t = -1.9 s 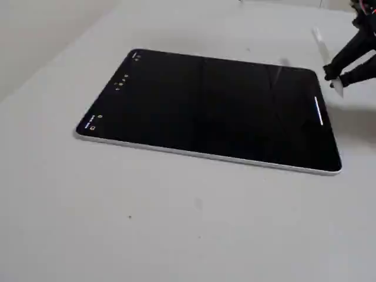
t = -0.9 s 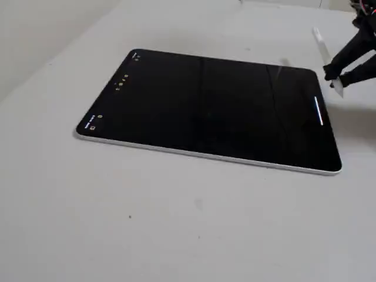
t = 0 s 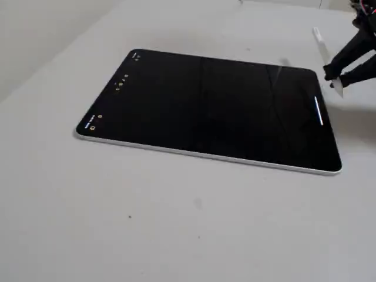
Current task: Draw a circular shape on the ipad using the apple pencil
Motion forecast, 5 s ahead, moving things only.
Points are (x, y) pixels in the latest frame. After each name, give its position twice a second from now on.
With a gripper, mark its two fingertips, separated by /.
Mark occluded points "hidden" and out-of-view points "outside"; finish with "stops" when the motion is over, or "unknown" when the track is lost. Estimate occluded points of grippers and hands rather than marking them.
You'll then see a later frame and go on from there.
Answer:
white Apple Pencil: (328, 62) (312, 44) (287, 26) (232, 29) (202, 38) (202, 41) (208, 46) (209, 46) (205, 42) (201, 39) hidden
black robot gripper: (328, 74)/(335, 85) (314, 55)/(315, 63) (289, 34)/(285, 41) (235, 41)/(229, 48) (206, 53)/(200, 61) (207, 57)/(201, 65) (214, 62)/(209, 72) (214, 62)/(209, 73) (210, 59)/(204, 69) (207, 56)/(200, 66) outside

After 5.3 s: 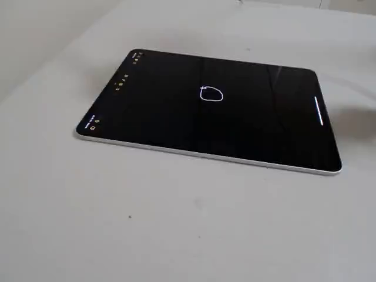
black robot gripper: outside outside outside outside (343, 61)/(352, 72) (340, 68)/(350, 79) stops

